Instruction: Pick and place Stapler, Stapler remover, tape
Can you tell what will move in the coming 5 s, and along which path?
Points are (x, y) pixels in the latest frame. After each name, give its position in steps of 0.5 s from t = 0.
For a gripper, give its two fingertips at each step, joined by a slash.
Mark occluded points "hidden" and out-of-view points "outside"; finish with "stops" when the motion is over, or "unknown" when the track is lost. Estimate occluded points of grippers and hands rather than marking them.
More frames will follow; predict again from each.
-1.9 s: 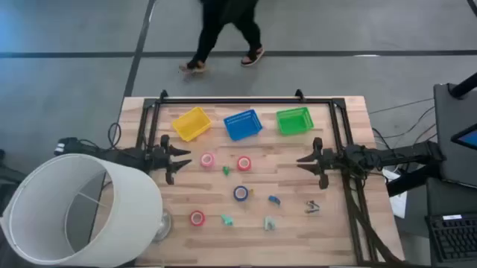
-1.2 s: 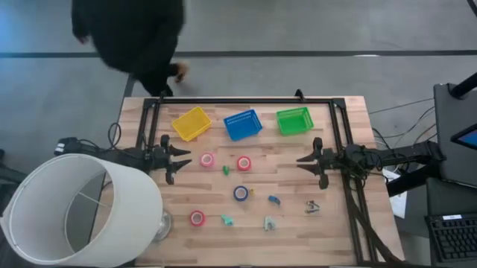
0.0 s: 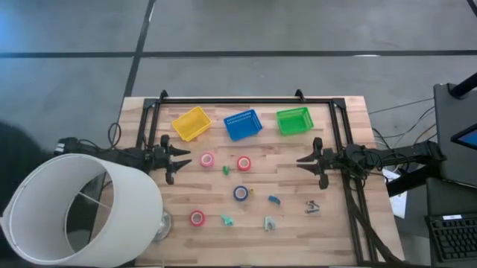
robot's left gripper: (191, 154)/(192, 161) (191, 154)/(192, 161) (191, 154)/(192, 161) (191, 154)/(192, 161) (191, 154)/(192, 161) (190, 150)/(192, 157) (196, 154)/(197, 161) (212, 162)/(212, 169) (230, 169)/(229, 177) (235, 168)/(234, 175) (226, 165)/(224, 172)
robot's right gripper: (297, 165)/(297, 162) (297, 166)/(297, 162) (297, 165)/(297, 162) (297, 165)/(297, 162) (298, 164)/(297, 161) (299, 160)/(298, 156) (293, 156)/(294, 148) (284, 155)/(285, 146) (272, 159)/(273, 150) (274, 161)/(275, 153) (278, 159)/(279, 151)

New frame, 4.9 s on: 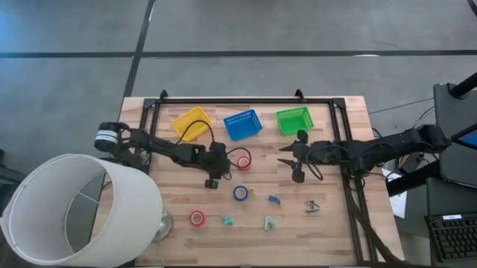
robot's left gripper: (226, 165)/(225, 172) (226, 167)/(225, 174) (228, 172)/(226, 178) (229, 170)/(226, 176) (227, 172)/(225, 176) (225, 168)/(224, 170) (205, 134)/(205, 135) (191, 123)/(192, 125) (186, 125)/(188, 128) (191, 121)/(194, 124) (219, 138)/(220, 143)

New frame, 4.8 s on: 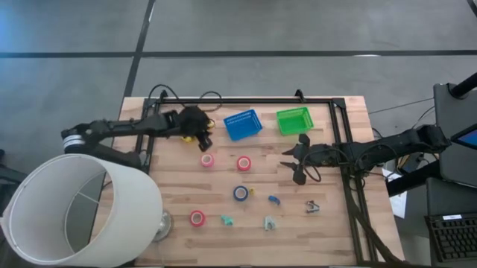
robot's left gripper: (209, 128)/(212, 132) (227, 155)/(228, 160) (241, 178)/(240, 183) (251, 180)/(246, 188) (254, 185)/(247, 192) (255, 188)/(248, 194) (257, 191)/(250, 197) (251, 184)/(245, 189) (249, 183)/(243, 188) (242, 170)/(237, 177) (252, 182)/(246, 187)

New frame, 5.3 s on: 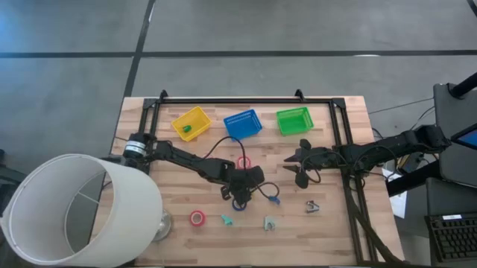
robot's left gripper: (256, 186)/(249, 190) (256, 189)/(249, 192) (253, 183)/(248, 185) (248, 182)/(247, 183) (250, 187)/(243, 188) (252, 185)/(245, 184) (254, 190)/(247, 188) (254, 196)/(247, 193) stops

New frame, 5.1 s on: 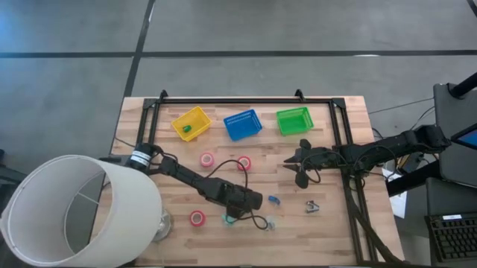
robot's left gripper: (252, 194)/(249, 193) (252, 172)/(249, 173) (238, 144)/(237, 147) (205, 122)/(206, 125) (196, 120)/(197, 123) (195, 125)/(197, 128) (194, 122)/(198, 128) (208, 122)/(210, 127) (215, 128)/(217, 133) stops
robot's right gripper: (283, 166)/(284, 163) (283, 166)/(284, 163) (283, 166)/(284, 163) (284, 166)/(284, 164) (284, 166)/(285, 163) (284, 166)/(284, 163) (278, 163)/(279, 159) (277, 169)/(277, 163) (268, 182)/(268, 176) (273, 197)/(275, 191) (274, 204)/(276, 199)

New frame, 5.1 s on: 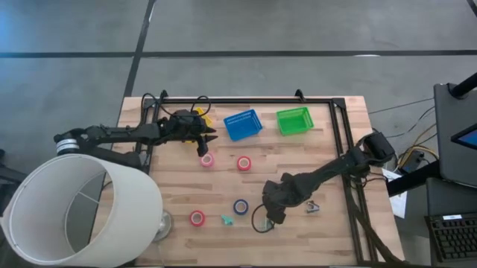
small blue stapler: hidden hidden hidden hidden hidden hidden (215, 116) (204, 117) hidden hidden hidden
robot's left gripper: (215, 130)/(217, 136) (215, 130)/(217, 136) (215, 130)/(217, 135) (215, 130)/(217, 136) (218, 137)/(219, 142) (225, 149)/(225, 153) (224, 144)/(225, 148) (225, 146)/(225, 150) (223, 143)/(223, 147) (221, 144)/(222, 147) (225, 145)/(226, 153)
robot's right gripper: (274, 204)/(277, 198) (277, 202)/(279, 197) (274, 199)/(276, 195) (276, 197)/(276, 195) (259, 158)/(260, 156) (232, 125)/(233, 123) (213, 119)/(215, 117) (203, 119)/(204, 117) (214, 125)/(215, 123) (244, 132)/(245, 131) (236, 149)/(237, 147)

